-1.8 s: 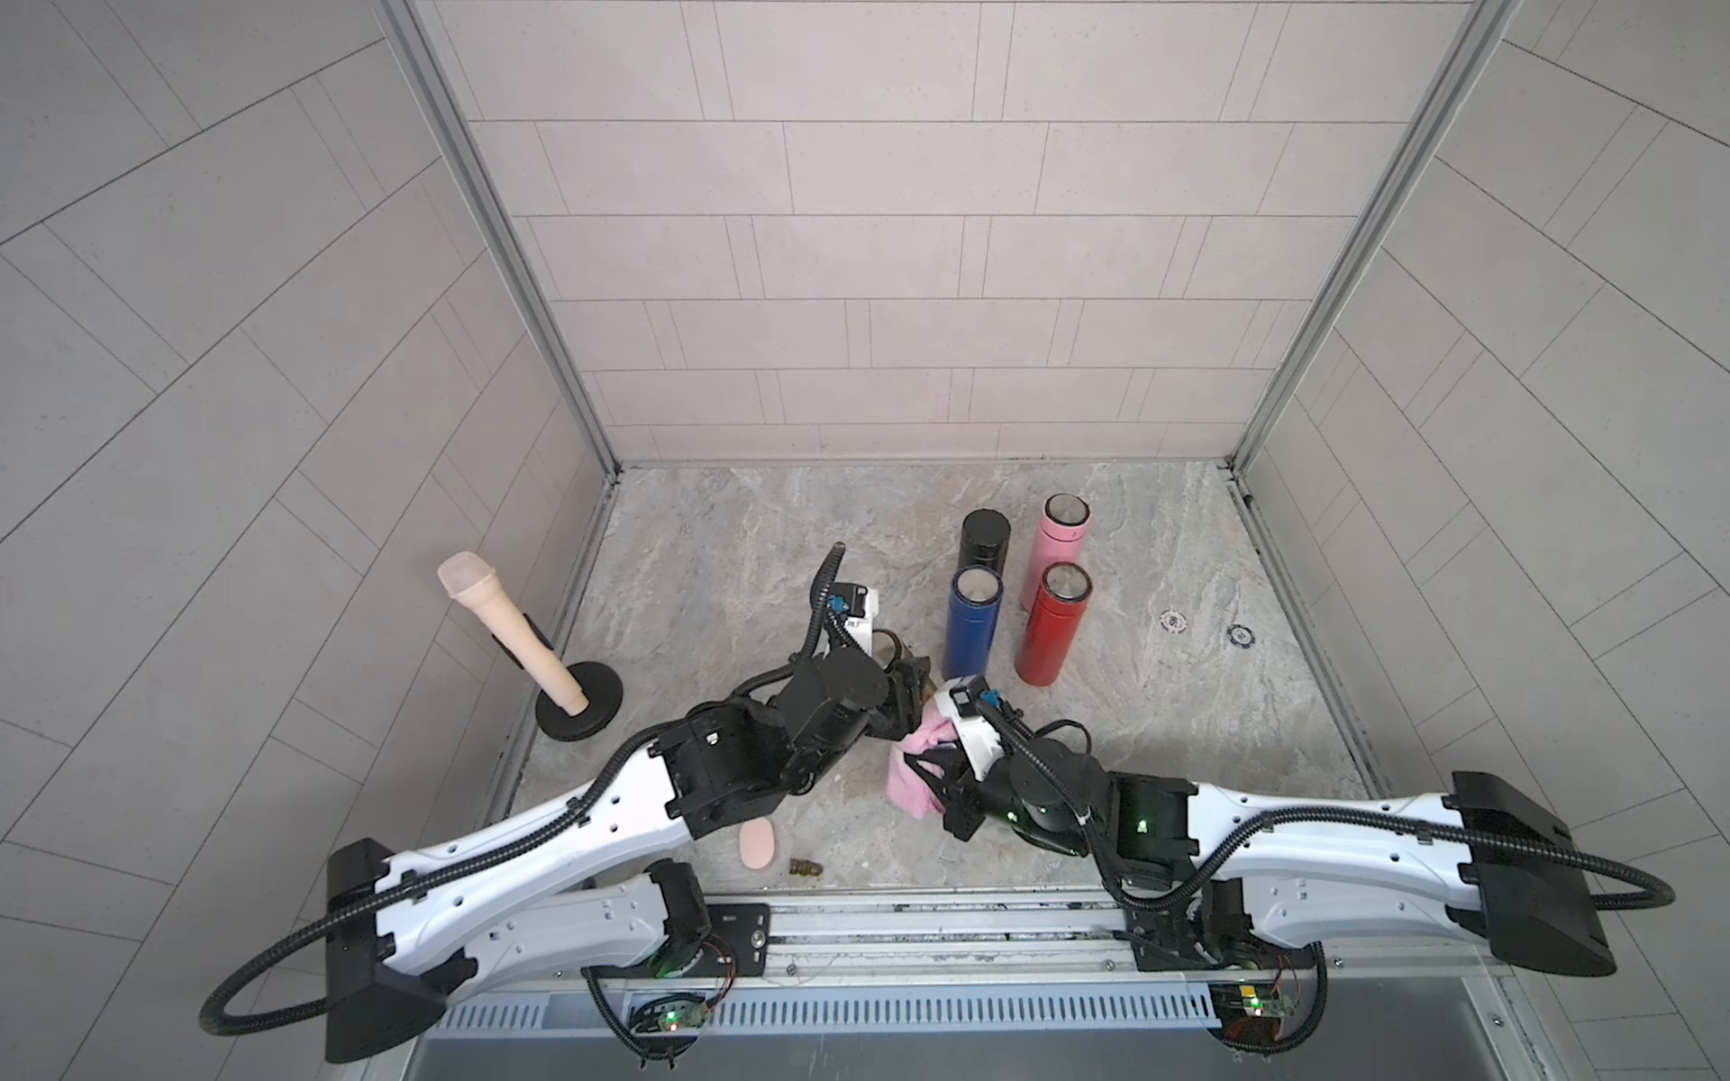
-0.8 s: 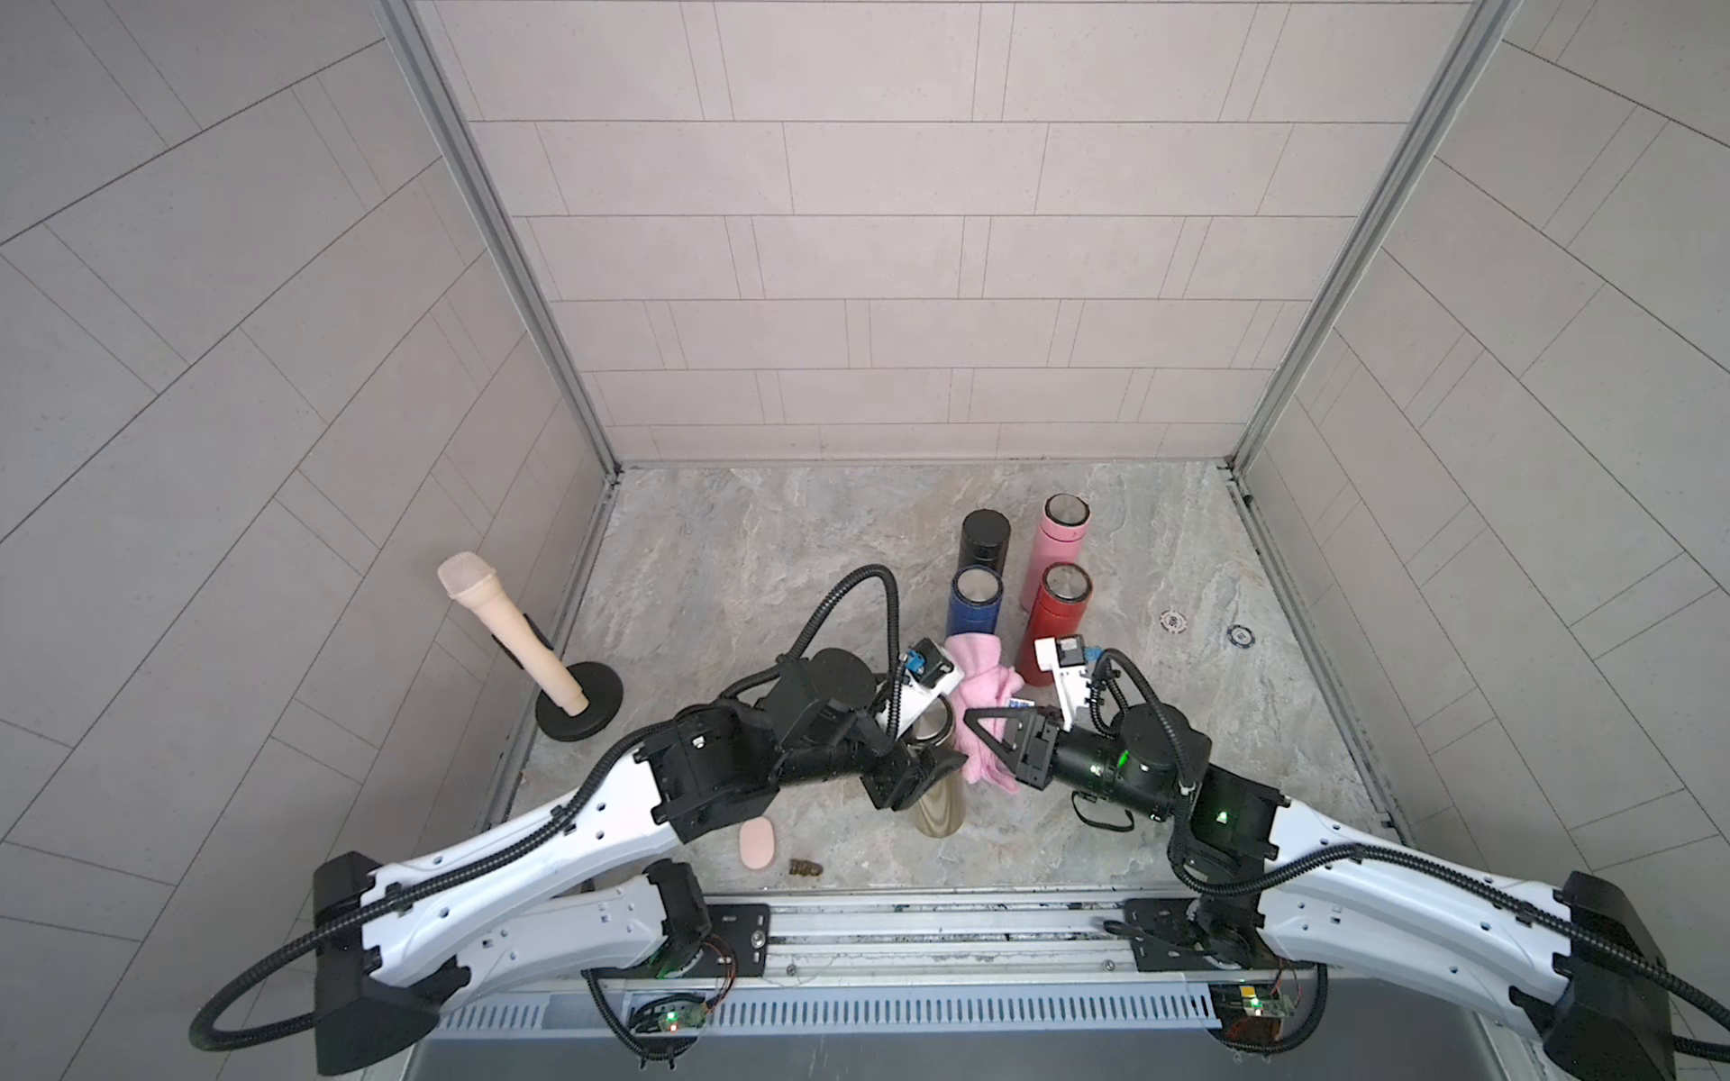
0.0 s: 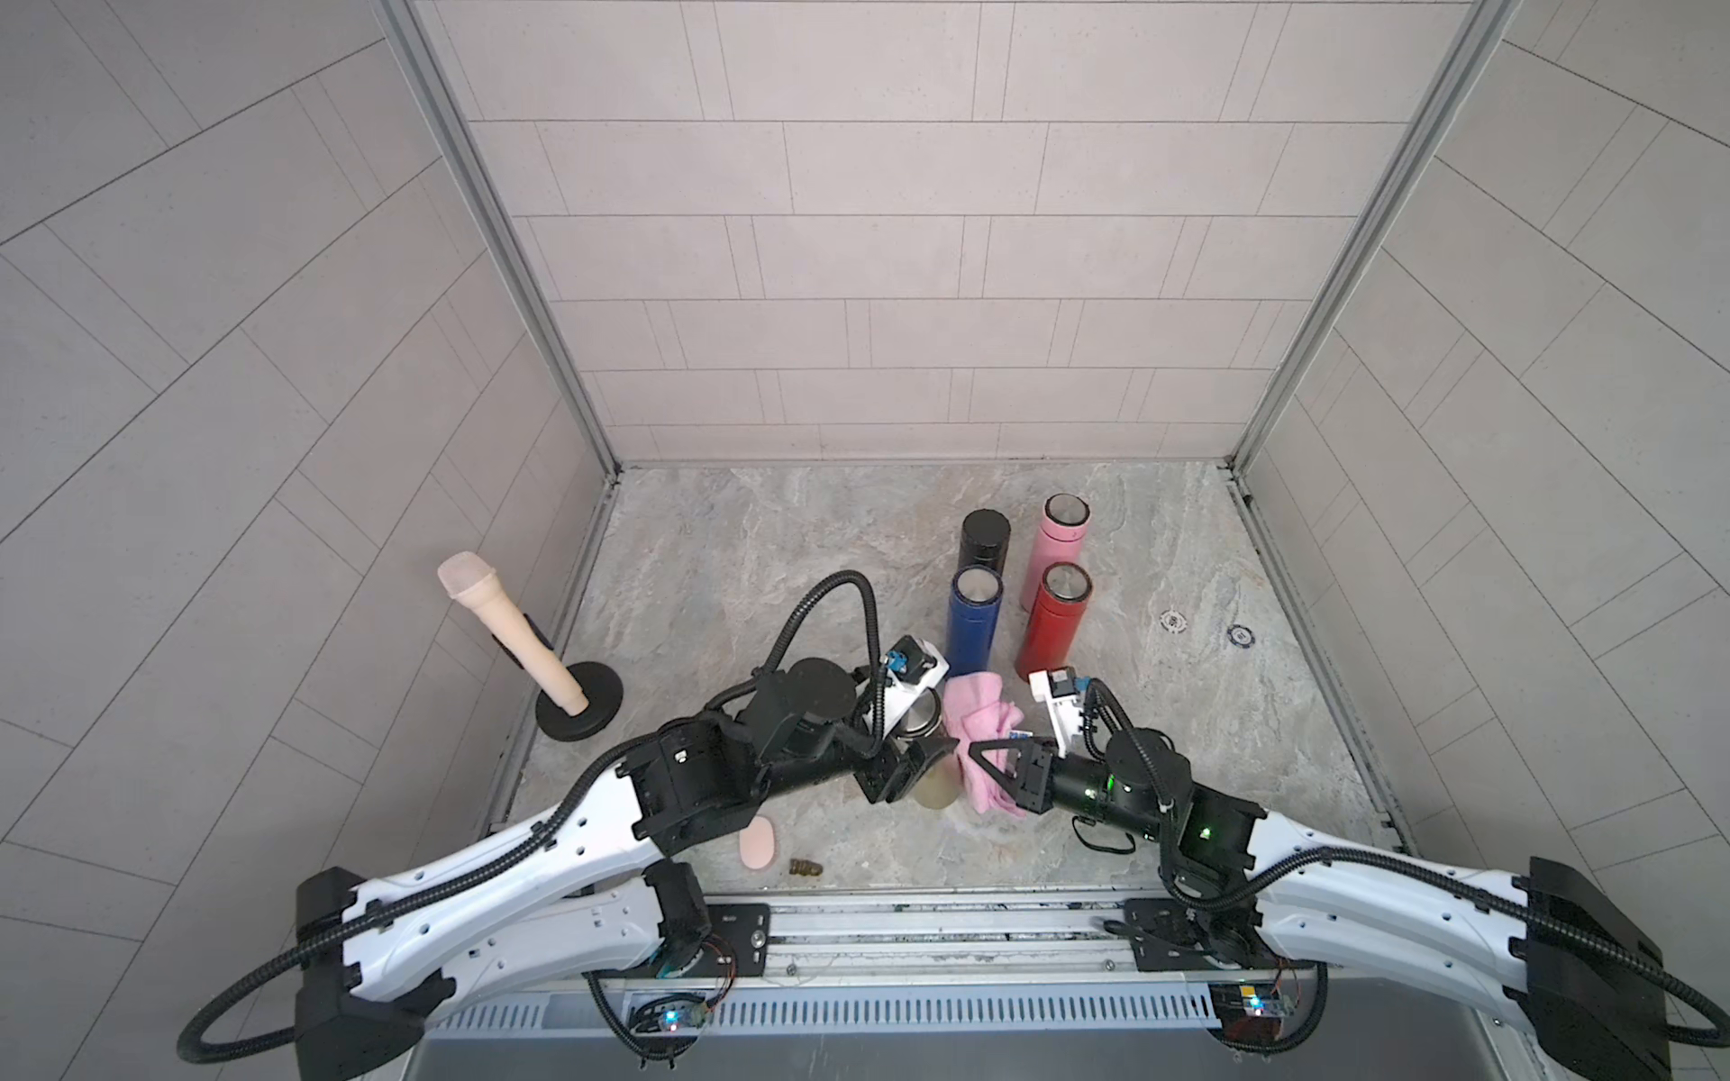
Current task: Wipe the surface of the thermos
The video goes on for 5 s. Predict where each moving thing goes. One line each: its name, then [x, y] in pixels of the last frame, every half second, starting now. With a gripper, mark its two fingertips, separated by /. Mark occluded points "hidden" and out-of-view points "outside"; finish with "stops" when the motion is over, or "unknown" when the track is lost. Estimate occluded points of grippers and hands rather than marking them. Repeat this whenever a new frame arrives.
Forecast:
gold thermos: [927, 746] [921, 730] [894, 689] [872, 672] [871, 674] [894, 720] [908, 749] [916, 746] [910, 736] stops
pink cloth: [984, 740] [970, 705] [904, 746] [862, 771] [921, 753] [949, 704] [954, 657] [968, 681] [975, 667] [970, 662] [931, 652]
left gripper: [954, 746]/[903, 722] [945, 717]/[894, 706] [914, 661]/[867, 674] [895, 642]/[847, 660] [881, 644]/[842, 671] [922, 707]/[868, 698] [943, 738]/[889, 722] [946, 738]/[895, 722] [942, 731]/[891, 714] [941, 723]/[887, 709] [933, 720]/[880, 707]
right gripper: [968, 749]/[978, 738] [953, 718]/[964, 707] [886, 753]/[897, 742] [848, 770]/[859, 759] [919, 760]/[932, 750] [939, 708]/[949, 697] [946, 668]/[954, 657] [954, 689]/[962, 678] [964, 669]/[972, 661] [961, 666]/[969, 658] [934, 667]/[941, 652]

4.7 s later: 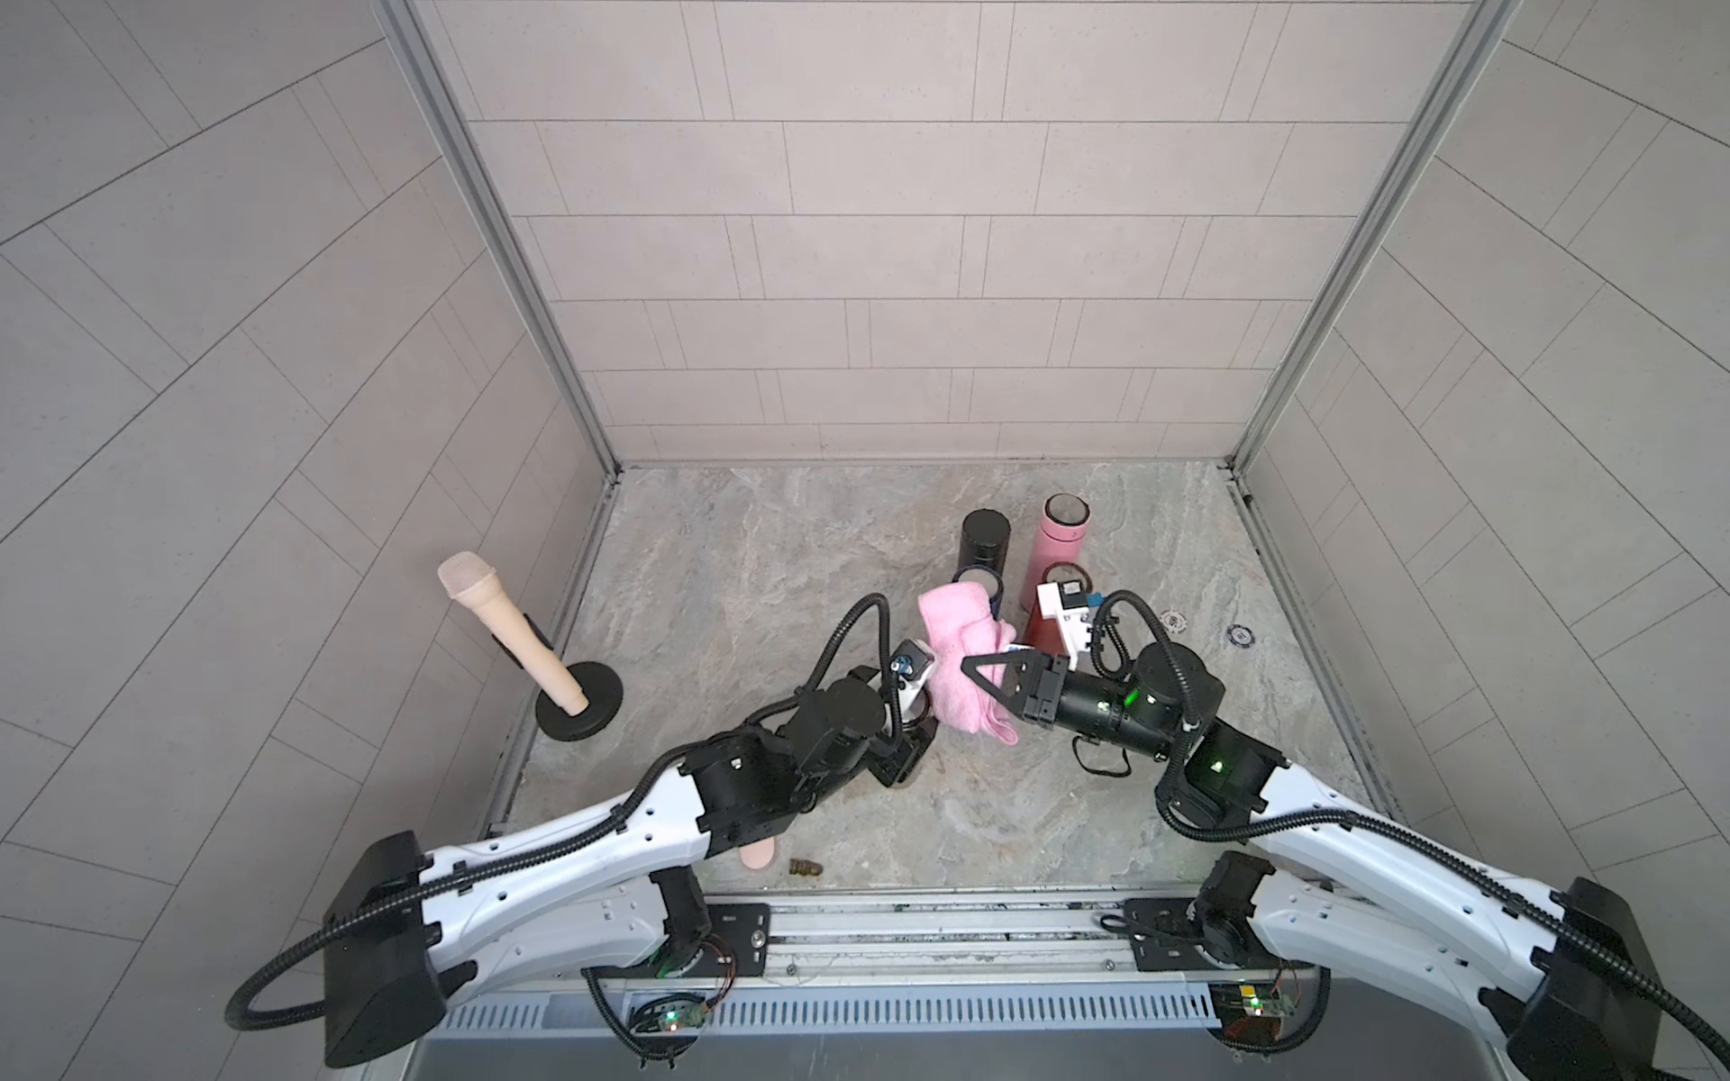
gold thermos: [903, 730] [896, 728] [895, 727] [895, 727] [895, 727] [895, 727] [898, 727] [900, 727] [892, 727] [878, 715] [872, 685]
pink cloth: [968, 659] [906, 647] [909, 653] [901, 651] [899, 637] [889, 642] [910, 637] [953, 617] [991, 643] [1009, 707] [980, 757]
left gripper: [938, 722]/[884, 708] [929, 719]/[877, 706] [925, 719]/[874, 705] [922, 719]/[873, 703] [924, 713]/[873, 703] [926, 716]/[873, 704] [934, 717]/[877, 705] [942, 712]/[881, 704] [931, 701]/[872, 701] [901, 677]/[851, 695] [864, 638]/[831, 681]
right gripper: [960, 665]/[968, 657] [917, 669]/[923, 648] [911, 670]/[919, 656] [900, 670]/[908, 651] [901, 658]/[909, 641] [896, 667]/[904, 648] [912, 658]/[922, 643] [949, 633]/[959, 622] [988, 659]/[999, 648] [1004, 721]/[1015, 710] [973, 766]/[983, 755]

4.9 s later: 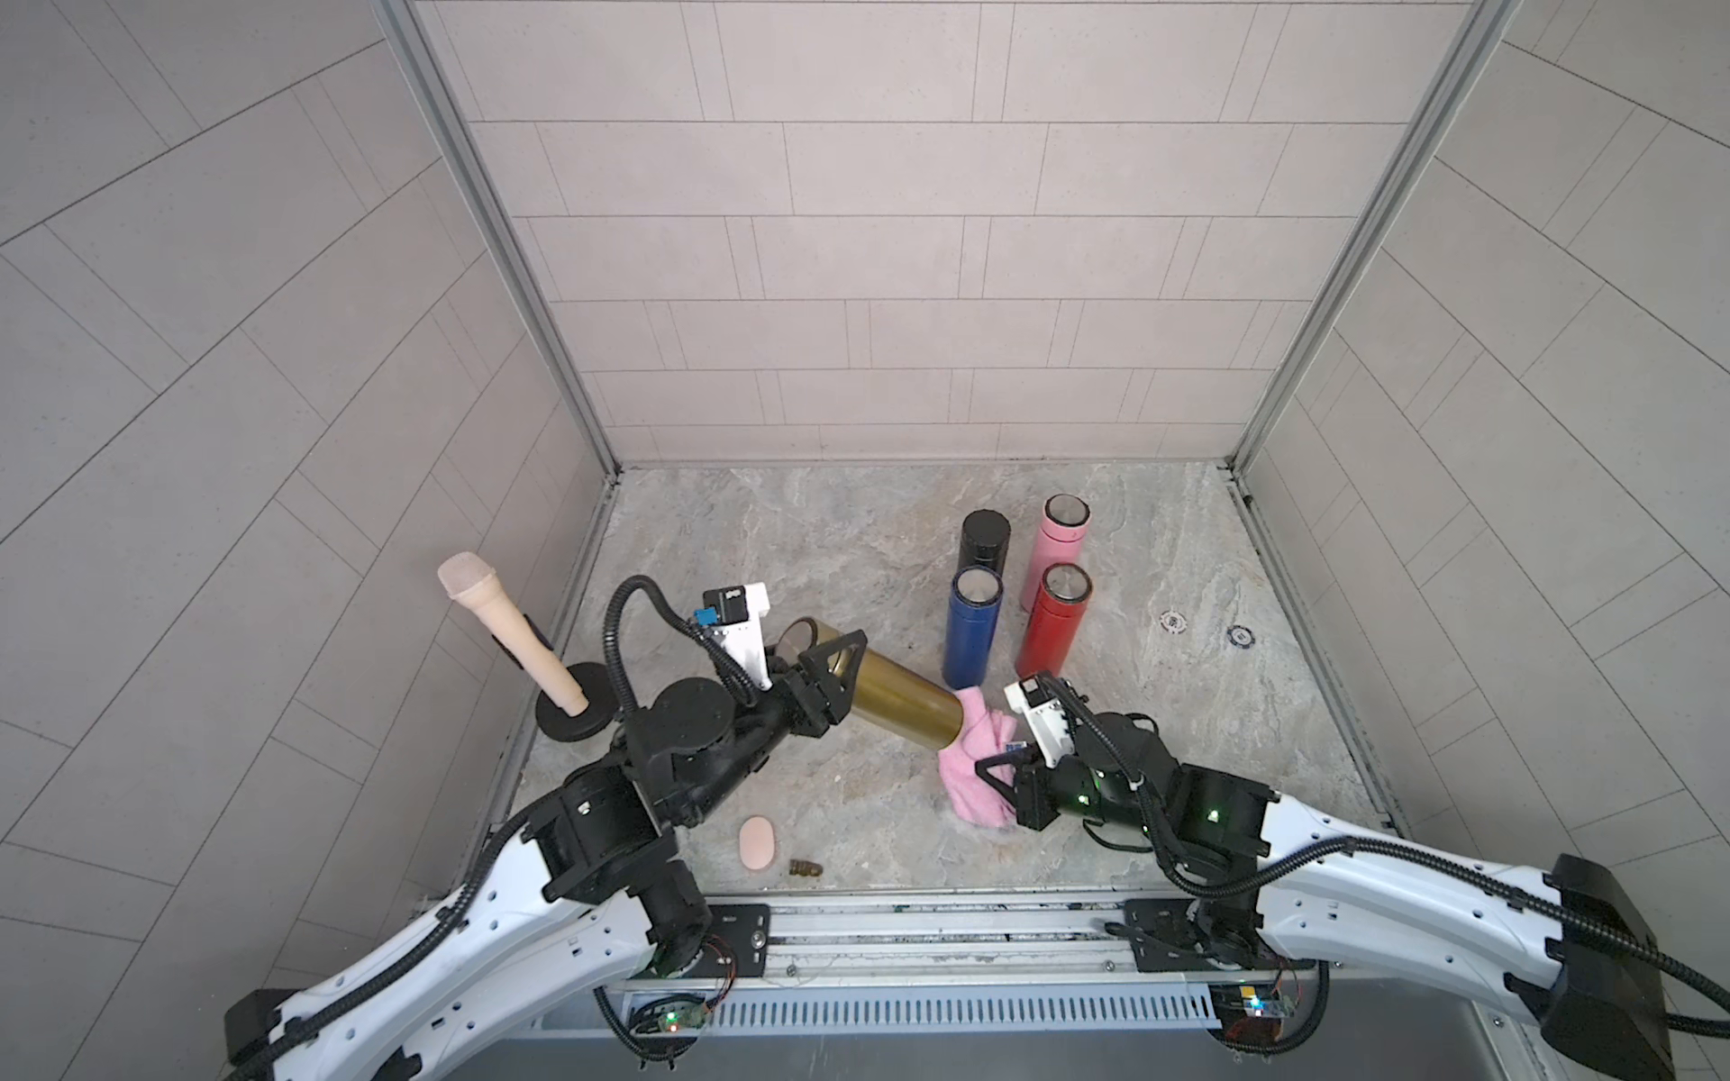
gold thermos: [870, 684] [881, 692] [887, 683] [882, 676] [878, 676] [882, 685] [866, 677] [829, 650] [855, 610] [883, 593] [889, 597]
pink cloth: [981, 759] [973, 743] [951, 766] [963, 756] [952, 748] [956, 753] [1008, 733] [1042, 700] [1045, 714] [1041, 726] [1042, 736]
left gripper: [862, 638]/[830, 681] [873, 638]/[841, 684] [879, 637]/[845, 684] [868, 630]/[836, 678] [867, 631]/[835, 677] [870, 637]/[837, 683] [858, 629]/[819, 673] [842, 610]/[795, 642] [886, 580]/[833, 582] [912, 560]/[861, 563] [921, 563]/[865, 566]
right gripper: [973, 768]/[984, 757] [970, 754]/[978, 743] [952, 768]/[964, 756] [964, 756]/[976, 744] [952, 749]/[964, 738] [952, 756]/[964, 745] [999, 740]/[1010, 729] [1038, 713]/[1050, 702] [1047, 726]/[1060, 714] [1041, 739]/[1054, 726] [1042, 747]/[1054, 731]

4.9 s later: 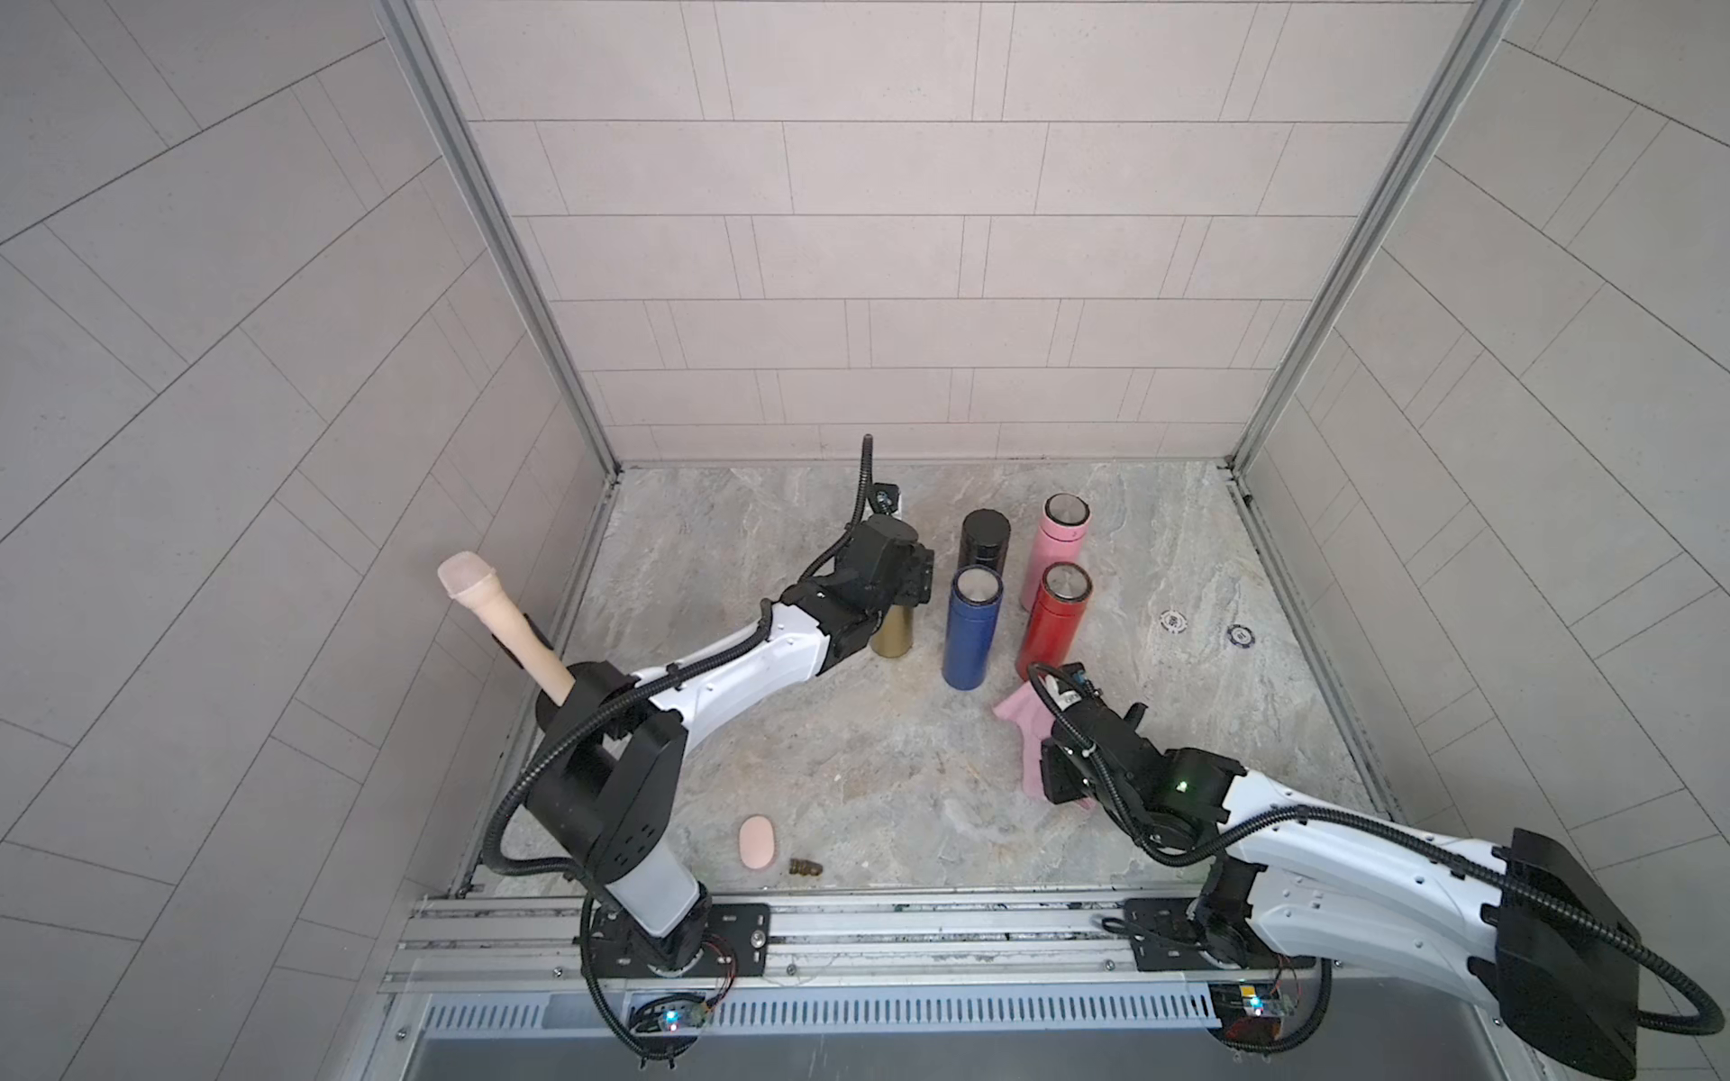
pink cloth: [1041, 735] [1048, 739] [1055, 742] [1062, 746] [1092, 722] [1089, 711] [1108, 673] [1122, 659] [1122, 630] stops
left gripper: [925, 562]/[868, 565] [908, 567]/[854, 570] [892, 571]/[841, 576] [876, 576]/[827, 581] [822, 600]/[760, 600] [784, 616]/[695, 619] [716, 624]/[632, 649] [708, 616]/[635, 640] stops
right gripper: [1041, 746]/[1054, 732] [1045, 753]/[1053, 727] [1050, 760]/[1052, 722] [1054, 768]/[1051, 716] [1092, 740]/[1095, 689] [1084, 705]/[1087, 659] [1095, 646]/[1098, 605] [1116, 640]/[1119, 603] [1116, 624]/[1122, 584] [1119, 626]/[1184, 614] [1122, 613]/[1203, 611]

